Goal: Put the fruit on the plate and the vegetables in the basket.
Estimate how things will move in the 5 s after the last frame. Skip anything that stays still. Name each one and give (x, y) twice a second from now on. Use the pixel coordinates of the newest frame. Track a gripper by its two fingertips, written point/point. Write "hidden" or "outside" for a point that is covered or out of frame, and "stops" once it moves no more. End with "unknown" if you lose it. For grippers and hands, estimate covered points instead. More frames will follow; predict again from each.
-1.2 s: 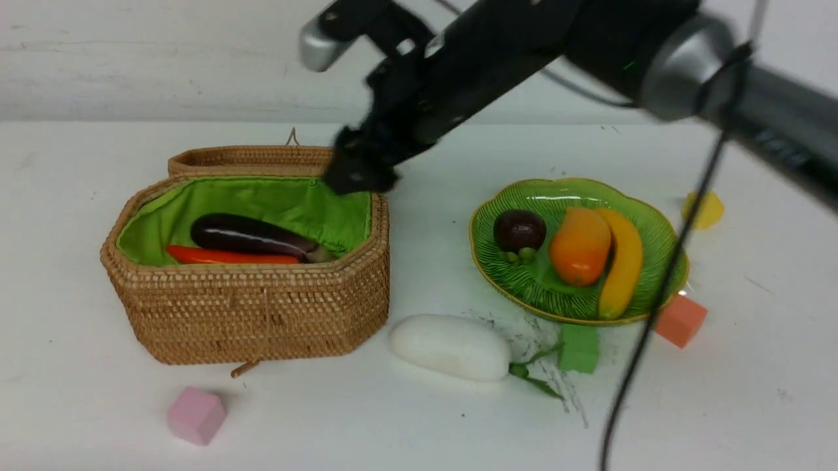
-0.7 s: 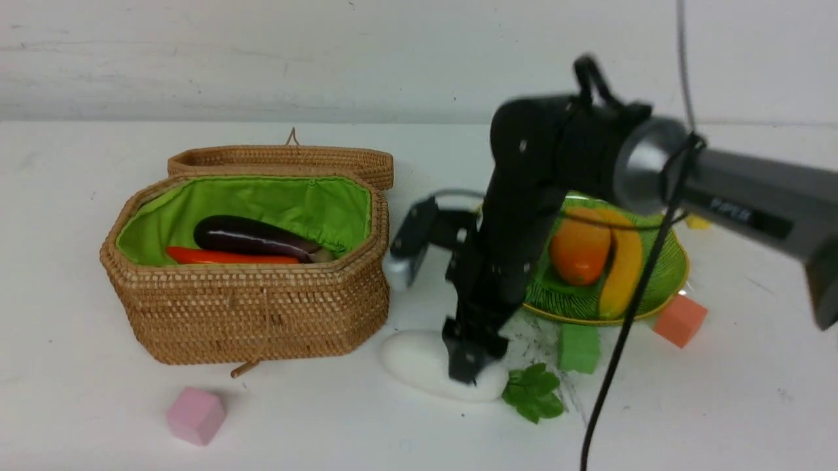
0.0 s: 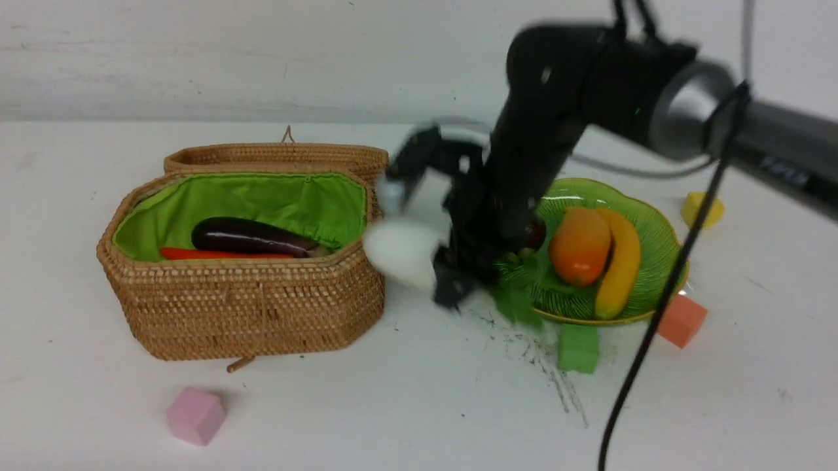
white radish with green leaves: (435, 263) (322, 217) (280, 216) (283, 228) stops
robot's right gripper: (440, 302)/(455, 261) (262, 231)/(288, 189) (284, 230)/(325, 184) (679, 117)/(682, 116) (822, 400)/(822, 400) outside outside outside stops

